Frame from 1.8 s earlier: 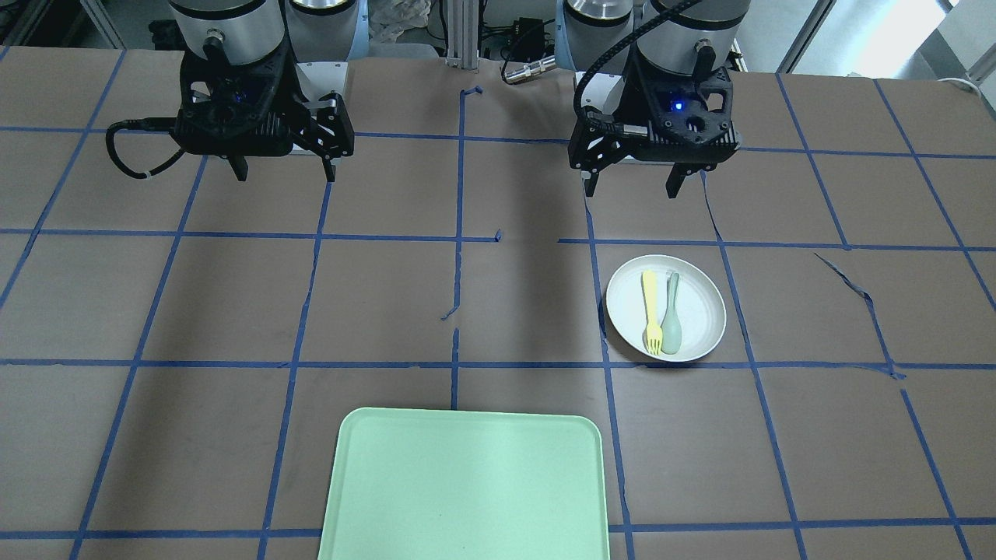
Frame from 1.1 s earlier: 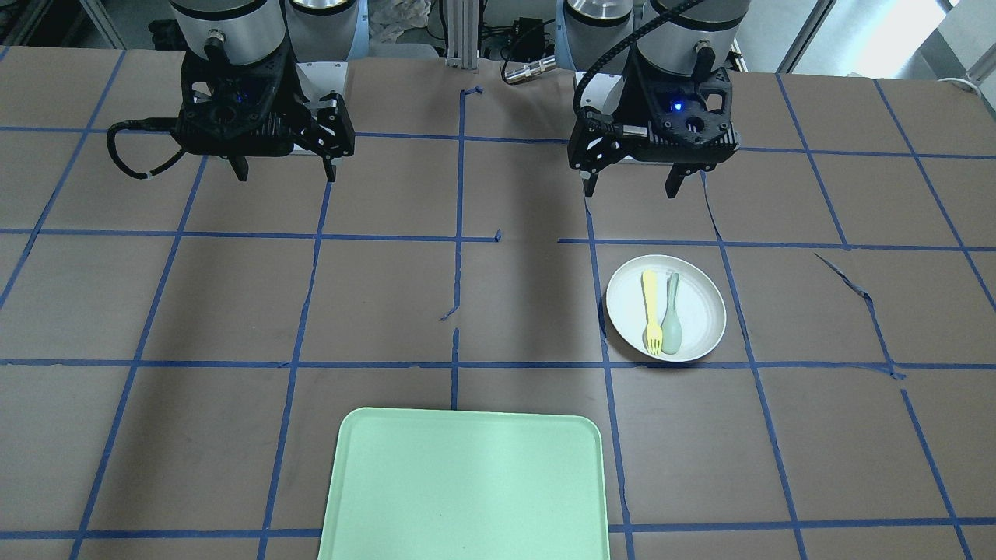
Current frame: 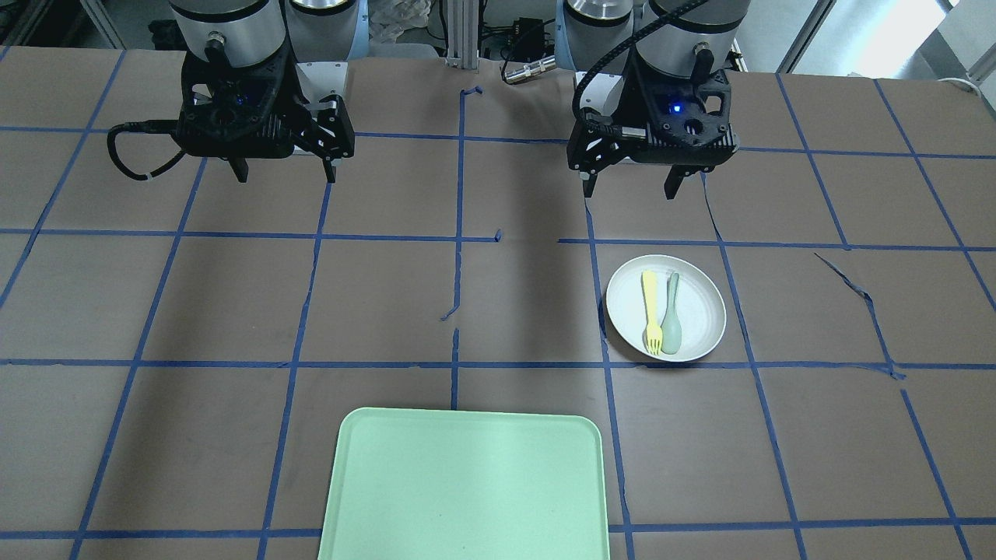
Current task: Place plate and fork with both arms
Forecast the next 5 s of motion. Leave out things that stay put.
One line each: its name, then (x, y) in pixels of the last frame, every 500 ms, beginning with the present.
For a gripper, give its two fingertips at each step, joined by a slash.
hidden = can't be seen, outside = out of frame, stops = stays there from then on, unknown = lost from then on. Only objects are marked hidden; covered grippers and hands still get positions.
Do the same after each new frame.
white round plate: (666, 308) (666, 308) (666, 308) (666, 308) (666, 308) (666, 308) (658, 330) (648, 359) (625, 394) (559, 442) (493, 491)
yellow plastic fork: (650, 313) (650, 313) (650, 313) (650, 313) (650, 313) (650, 313) (643, 335) (632, 365) (610, 400) (545, 451) (480, 501)
grey-green plastic spoon: (672, 314) (672, 314) (672, 314) (672, 314) (672, 314) (672, 314) (665, 333) (655, 359) (633, 391) (569, 443) (505, 494)
robot's left gripper: (664, 194)/(590, 193) (665, 194)/(591, 193) (710, 230)/(641, 233) (759, 287)/(706, 290) (733, 303)/(696, 305) (728, 310)/(700, 312) (716, 313)/(712, 313) (720, 328)/(717, 328) (685, 395)/(683, 395) (588, 486)/(586, 486) (544, 508)/(541, 508)

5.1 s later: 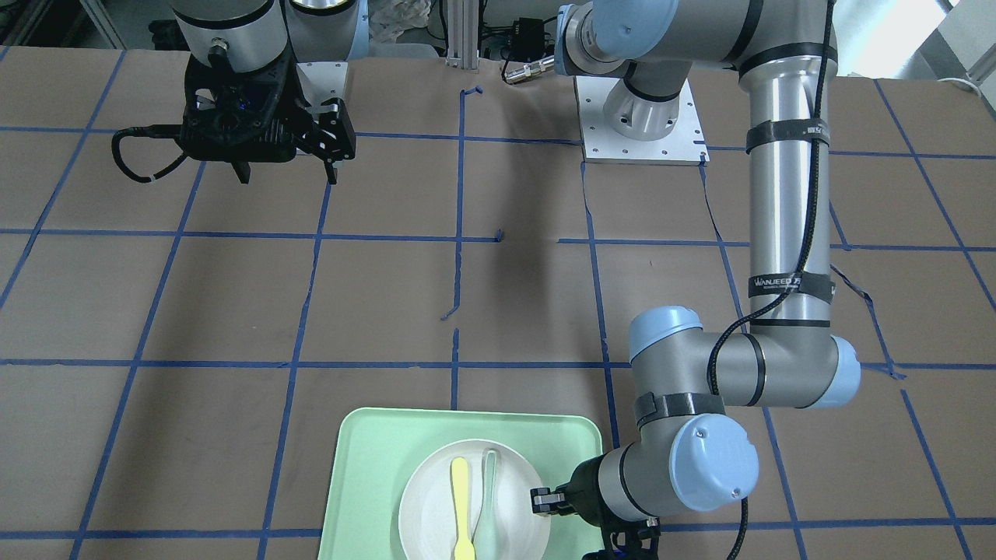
robot's left gripper: (544, 506)/(541, 507) (576, 485)/(550, 486) (660, 375)/(592, 380) (668, 249)/(595, 251) (648, 199)/(577, 197) stops
robot's right gripper: (330, 180)/(250, 180) (330, 181)/(250, 180) (330, 181)/(250, 180) (330, 181)/(249, 180) (330, 183)/(249, 182) (343, 222)/(262, 221) (429, 360)/(355, 365) (475, 464)/(410, 474) (482, 485)/(434, 493) (482, 485)/(449, 491) (481, 484)/(457, 488)

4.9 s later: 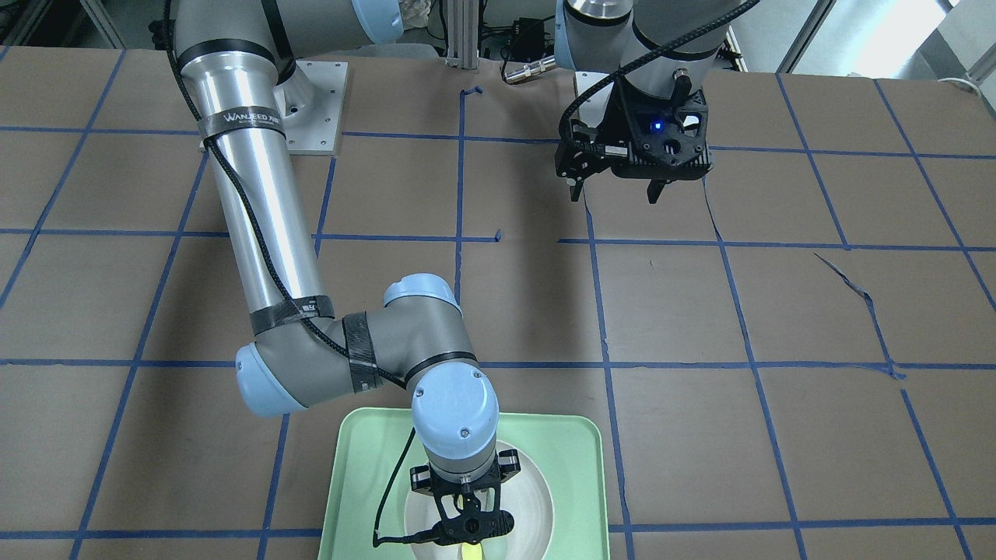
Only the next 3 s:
yellow plastic fork: (467, 515) (464, 515) (445, 512) (395, 505) (365, 500) stops
robot's right gripper: (483, 484)/(456, 489) (475, 485)/(459, 487) (445, 483)/(428, 485) (377, 465)/(360, 466) (378, 467)/(362, 468) (386, 434)/(327, 435) (350, 318)/(268, 317)

